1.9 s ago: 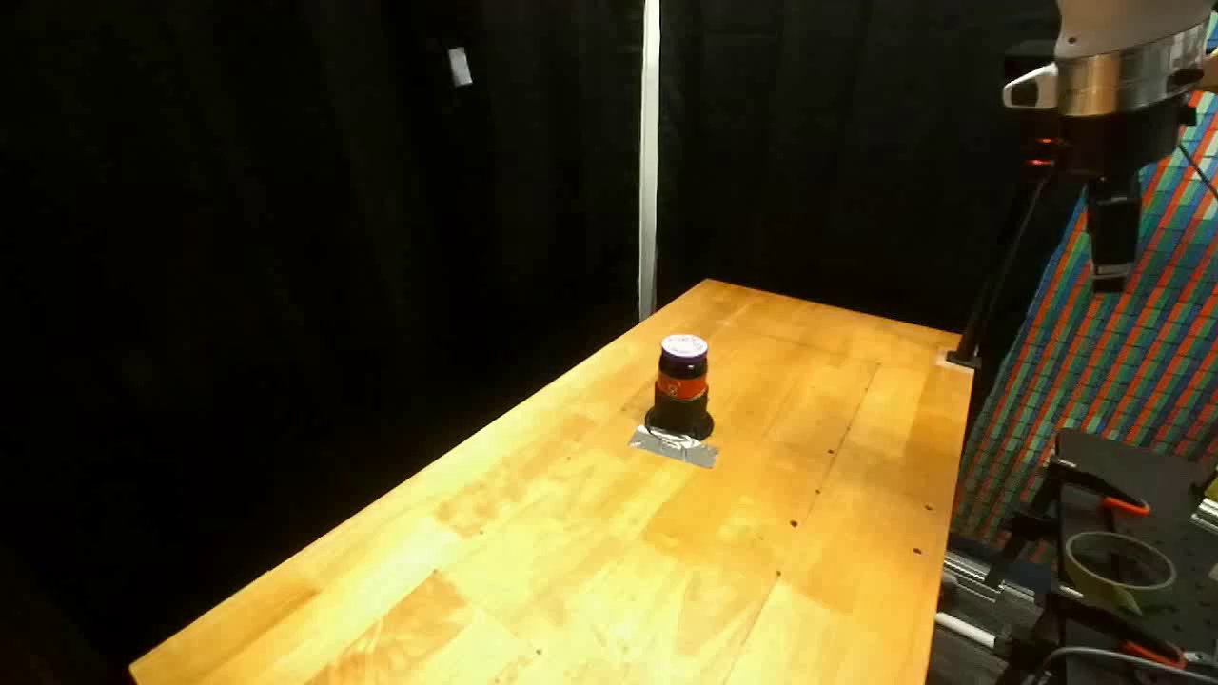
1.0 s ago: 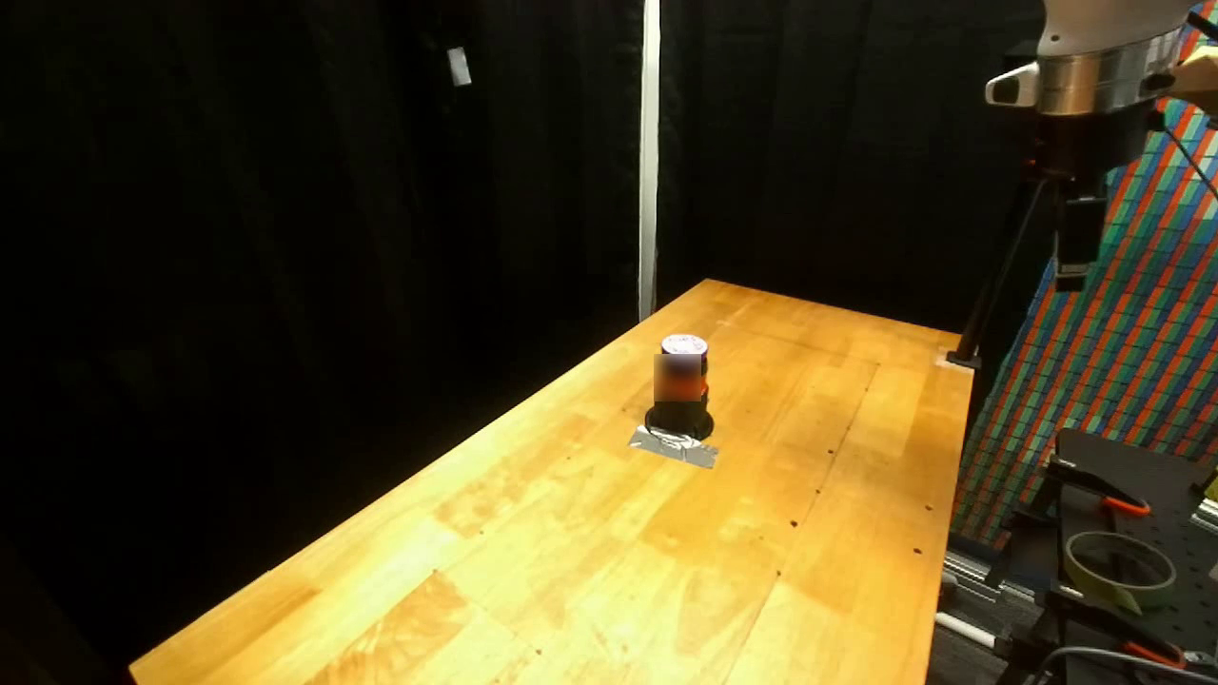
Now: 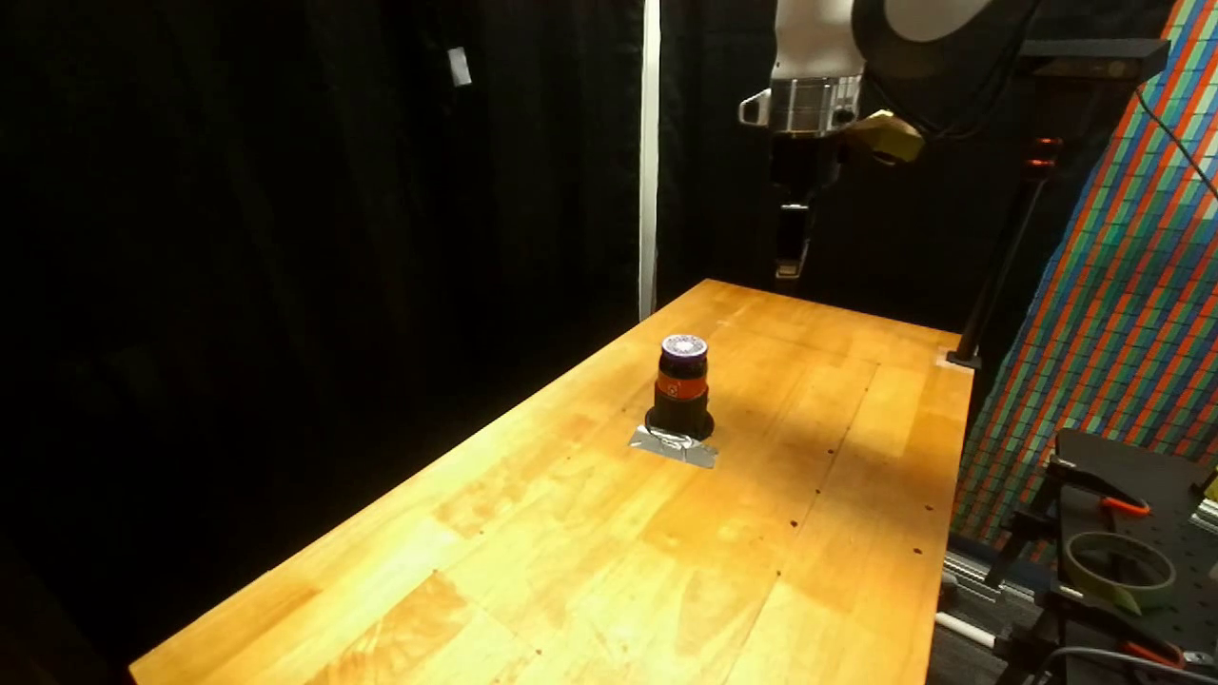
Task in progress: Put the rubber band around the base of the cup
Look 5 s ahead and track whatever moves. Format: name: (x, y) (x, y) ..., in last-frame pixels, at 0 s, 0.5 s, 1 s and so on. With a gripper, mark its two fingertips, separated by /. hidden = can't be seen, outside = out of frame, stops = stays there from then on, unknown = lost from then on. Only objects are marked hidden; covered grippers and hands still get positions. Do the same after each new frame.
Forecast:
rubber band: (788, 268) (708, 277) (689, 300) (675, 324) (668, 339) (669, 344) (667, 345) (671, 348) (674, 350) (678, 351) (688, 355)
gripper: (794, 263)/(786, 289) (717, 279)/(699, 297) (690, 311)/(669, 329) (683, 330)/(662, 348) (684, 343)/(662, 363) (686, 350)/(664, 370) (680, 345)/(656, 364) (685, 350)/(660, 369) (692, 353)/(668, 373) (691, 352)/(668, 372) (708, 355)/(686, 377)

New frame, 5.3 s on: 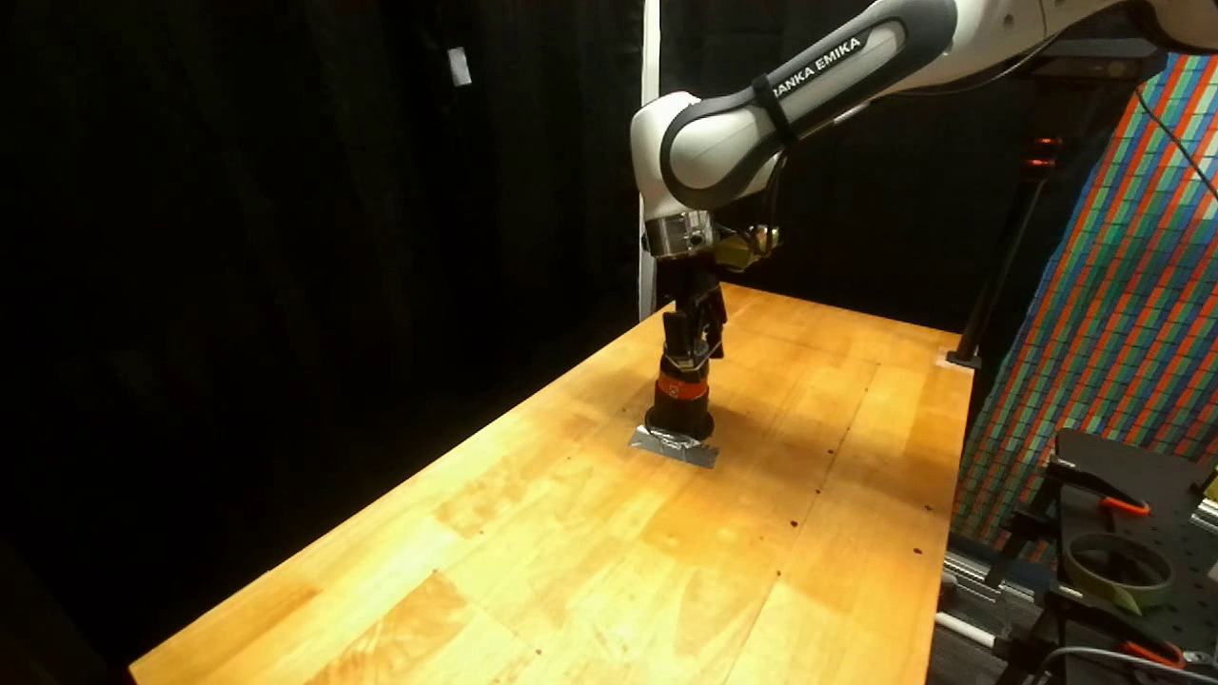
gripper: (717, 357)/(695, 381) (725, 358)/(706, 386) (730, 373)/(721, 388) (731, 383)/(728, 389) (727, 389)/(723, 396) (725, 371)/(722, 378) (729, 369)/(726, 376) (734, 373)/(732, 381) (738, 371)/(736, 380) (717, 350)/(714, 359) (735, 375)/(734, 384)

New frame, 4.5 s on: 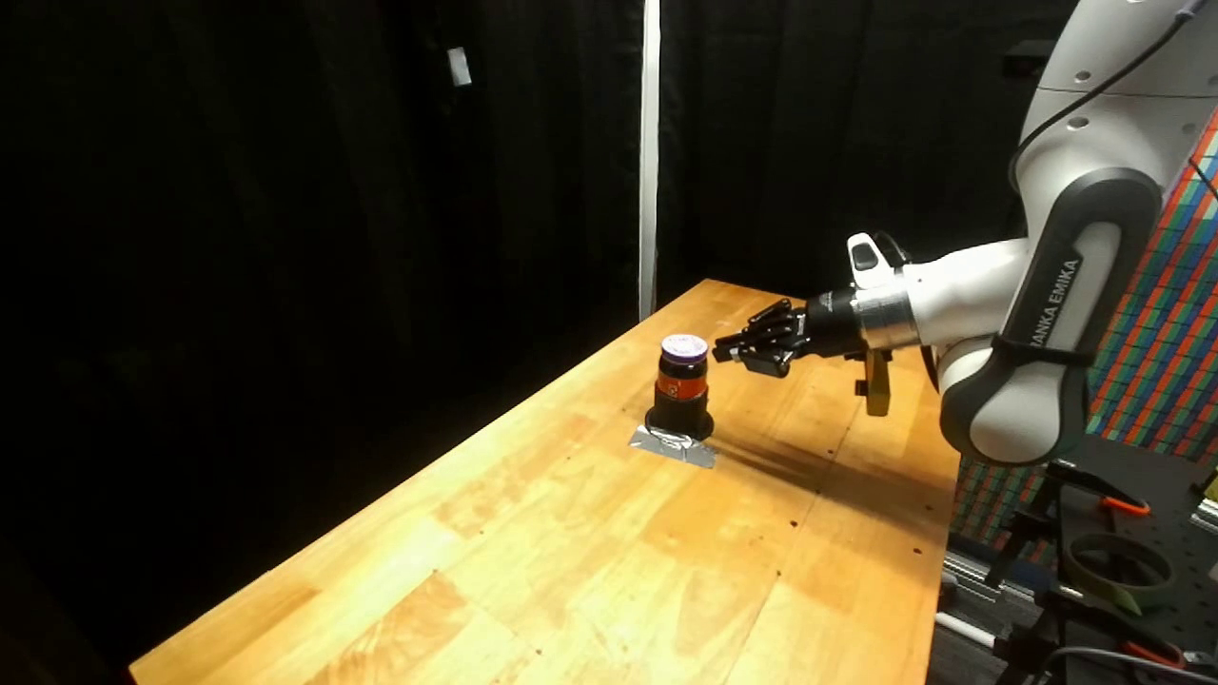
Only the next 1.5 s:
gripper: (716, 349)/(713, 358) (739, 377)/(737, 385) (809, 397)/(808, 404) (852, 375)/(853, 381)

